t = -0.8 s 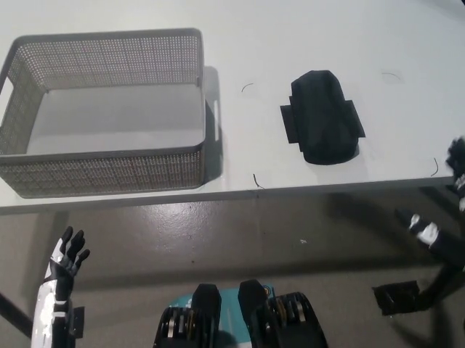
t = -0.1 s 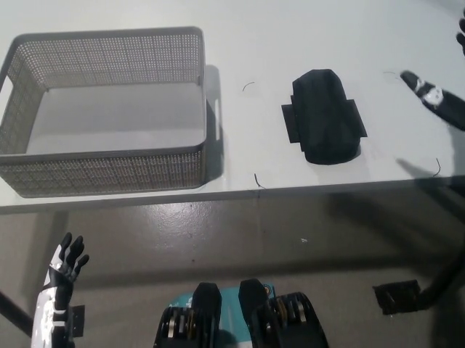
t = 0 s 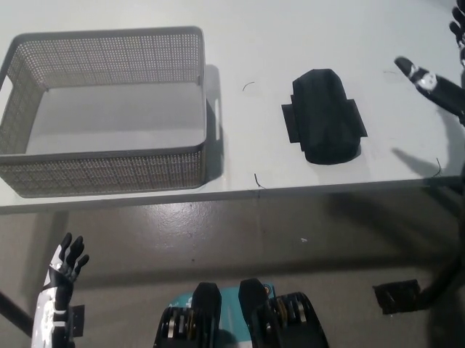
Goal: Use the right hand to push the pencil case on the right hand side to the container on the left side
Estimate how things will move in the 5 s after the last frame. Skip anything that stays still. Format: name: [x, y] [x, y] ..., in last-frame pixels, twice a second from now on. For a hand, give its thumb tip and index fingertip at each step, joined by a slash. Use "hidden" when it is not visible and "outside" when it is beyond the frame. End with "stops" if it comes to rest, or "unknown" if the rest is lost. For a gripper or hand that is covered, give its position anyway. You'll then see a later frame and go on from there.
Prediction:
black fabric pencil case: [325, 117] [325, 117] [325, 117] [325, 117] [325, 117] [322, 116] [310, 117] [279, 122] [245, 128] [224, 132] [222, 132]
left robot hand: [87, 257]/[69, 234] [89, 260]/[72, 237] [93, 259]/[76, 236] [97, 260]/[81, 238] [100, 260]/[83, 237] [99, 255]/[82, 233] [99, 252]/[81, 230] [98, 248]/[81, 226] [98, 244]/[80, 223] [97, 240]/[80, 218] [95, 237]/[76, 216]
right robot hand: [397, 60]/[460, 0] [366, 33]/[417, 0] [344, 49]/[389, 13] [342, 70]/[385, 41] [336, 100]/[377, 75] [327, 99]/[367, 76] [305, 99]/[343, 77] [264, 104]/[300, 81] [227, 114]/[262, 87] [200, 123]/[235, 91] [198, 122]/[232, 92]

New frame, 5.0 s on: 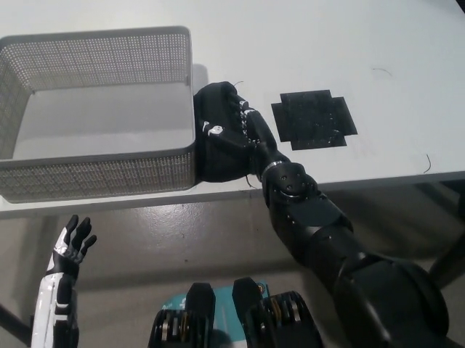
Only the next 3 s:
black fabric pencil case: [222, 132] [230, 127] [233, 129] stops
left robot hand: [95, 237]/[76, 216] [96, 233]/[77, 212] [99, 230]/[80, 209] [101, 228]/[81, 207] [102, 229]/[82, 207] [102, 230]/[83, 208] [96, 228]/[76, 206]
right robot hand: [198, 122]/[232, 92] [203, 118]/[234, 77] [204, 116]/[237, 73] [214, 70]/[254, 28] [257, 80]/[302, 24] [331, 142]/[384, 75] [403, 216]/[449, 153]

